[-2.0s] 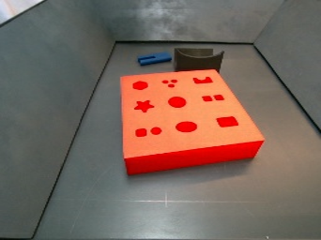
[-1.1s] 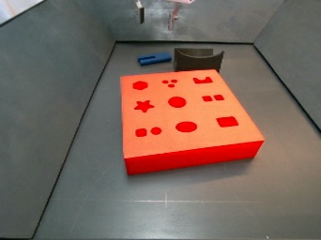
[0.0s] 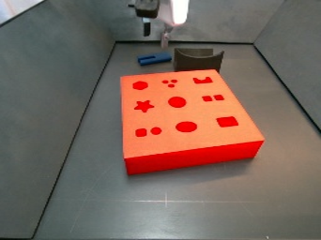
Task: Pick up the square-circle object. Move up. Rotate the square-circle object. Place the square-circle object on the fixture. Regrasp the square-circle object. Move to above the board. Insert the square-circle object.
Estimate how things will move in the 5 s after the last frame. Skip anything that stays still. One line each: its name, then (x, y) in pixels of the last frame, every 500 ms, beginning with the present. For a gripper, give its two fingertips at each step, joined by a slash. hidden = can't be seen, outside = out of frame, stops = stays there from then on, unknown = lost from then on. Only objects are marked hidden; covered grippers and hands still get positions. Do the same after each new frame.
blue square-circle peg: (154, 59) (154, 59) (154, 59) (154, 59) (154, 59) (154, 59) (154, 59) (153, 59) (153, 51) (151, 40) (148, 28)
gripper: (165, 46)/(149, 37) (161, 60)/(148, 49) (159, 65)/(147, 54) (159, 64)/(147, 53) (157, 66)/(146, 55) (157, 68)/(146, 56) (153, 64)/(148, 59) (152, 65)/(147, 60) (153, 58)/(148, 53) (150, 44)/(145, 40) (147, 33)/(142, 29)

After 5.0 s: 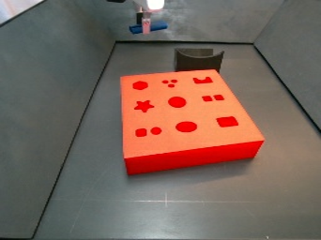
blue square-circle peg: (148, 28) (148, 28) (148, 29) (148, 30) (148, 30) (146, 31) (143, 32) (142, 43) (143, 56) (143, 62) (143, 62)
gripper: (147, 33)/(142, 29) (145, 33)/(144, 29) (142, 33)/(147, 29) (140, 33)/(148, 29) (139, 32)/(150, 30) (138, 32)/(151, 30) (138, 31)/(151, 31) (138, 42)/(150, 42) (139, 55)/(150, 55) (132, 60)/(158, 59) (131, 44)/(159, 43)

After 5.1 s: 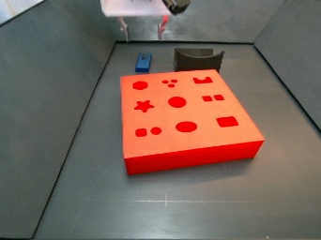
gripper: (131, 41)/(159, 40) (129, 29)/(158, 27) (131, 35)/(157, 29) (134, 37)/(153, 28) (138, 38)/(149, 28) (143, 38)/(145, 27) (148, 38)/(140, 28) (153, 36)/(136, 29) (156, 35)/(132, 30) (158, 33)/(130, 32) (158, 35)/(129, 35)

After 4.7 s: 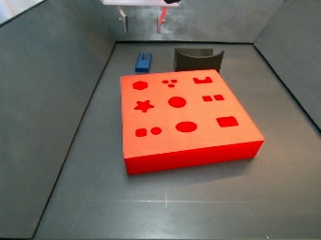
blue square-circle peg: (143, 62) (143, 62) (143, 62) (143, 62) (142, 53) (141, 37) (141, 20) (144, 7) (159, 6) (176, 9) (188, 4)
gripper: (158, 33)/(130, 32) (157, 39)/(129, 39) (157, 54)/(131, 53) (152, 62)/(137, 62) (150, 53)/(138, 53) (151, 39)/(138, 39) (150, 19)/(137, 19) outside/(135, 0) (168, 6)/(153, 9) (185, 9)/(170, 12) (196, 4)/(181, 7)

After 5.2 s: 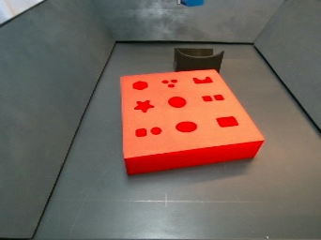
blue square-circle peg: (192, 1) (196, 0) (200, 0) (199, 20) (198, 44) (198, 53) (198, 58) stops
gripper: (197, 3)/(182, 4) (204, 3)/(190, 3) (208, 4)/(194, 3) (205, 30)/(191, 30) (203, 51)/(191, 51) (209, 60)/(186, 60) (215, 45)/(186, 45) (219, 24)/(188, 24) (228, 4)/(192, 2) (230, 2)/outside (228, 2)/outside

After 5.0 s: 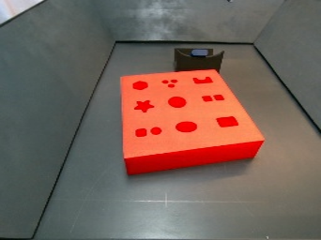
blue square-circle peg: (198, 59) (198, 59) (198, 59) (198, 59) (198, 59) (198, 59) (198, 59) (198, 59) (187, 41) (176, 23) (162, 6)
gripper: (228, 2)/outside outside outside outside (219, 8)/(186, 7) (214, 31)/(183, 31) (212, 50)/(182, 50) (212, 53)/(183, 54) (199, 52)/(187, 52) (184, 27)/(170, 27) (166, 1)/(151, 1)

